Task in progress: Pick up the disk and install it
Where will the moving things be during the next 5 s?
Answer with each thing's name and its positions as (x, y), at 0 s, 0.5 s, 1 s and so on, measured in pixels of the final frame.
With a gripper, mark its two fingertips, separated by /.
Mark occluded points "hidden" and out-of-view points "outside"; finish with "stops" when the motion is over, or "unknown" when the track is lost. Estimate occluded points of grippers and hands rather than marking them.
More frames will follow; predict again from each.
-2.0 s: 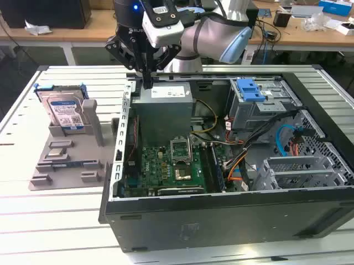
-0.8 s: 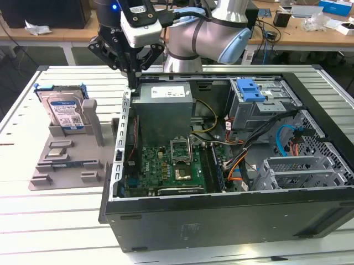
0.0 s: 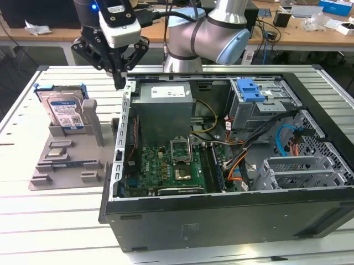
black two-finger gripper: (118, 89)/(122, 88) (110, 89)/(115, 88) (102, 89)/(107, 88) (95, 89)/(99, 88) (88, 89)/(92, 88) (83, 89)/(88, 88) (79, 89)/(84, 87) (75, 88)/(79, 87) (71, 87)/(76, 86) (71, 84)/(75, 83) (70, 81)/(75, 80)

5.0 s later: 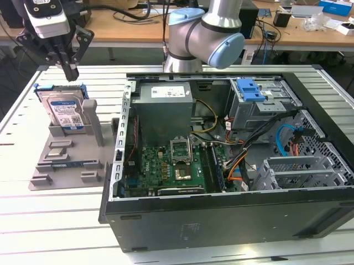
black two-finger gripper: (70, 81)/(75, 80) (66, 79)/(71, 78) (62, 76)/(66, 75) (58, 74)/(62, 73) (54, 72)/(58, 71) (47, 71)/(52, 70) (39, 71)/(44, 70) (34, 71)/(39, 70) stops

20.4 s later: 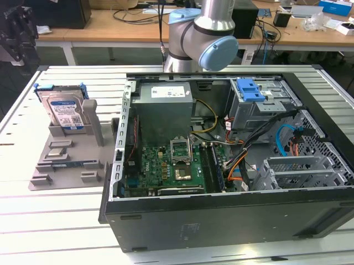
black two-finger gripper: (29, 76)/(31, 73) (30, 76)/(33, 73) (30, 76)/(33, 73) (31, 76)/(33, 73) (32, 77)/(34, 74) (33, 79)/(35, 76) (34, 81)/(36, 78) (35, 83)/(37, 80) (36, 84)/(38, 82) (38, 89)/(40, 86) (39, 92)/(41, 89)

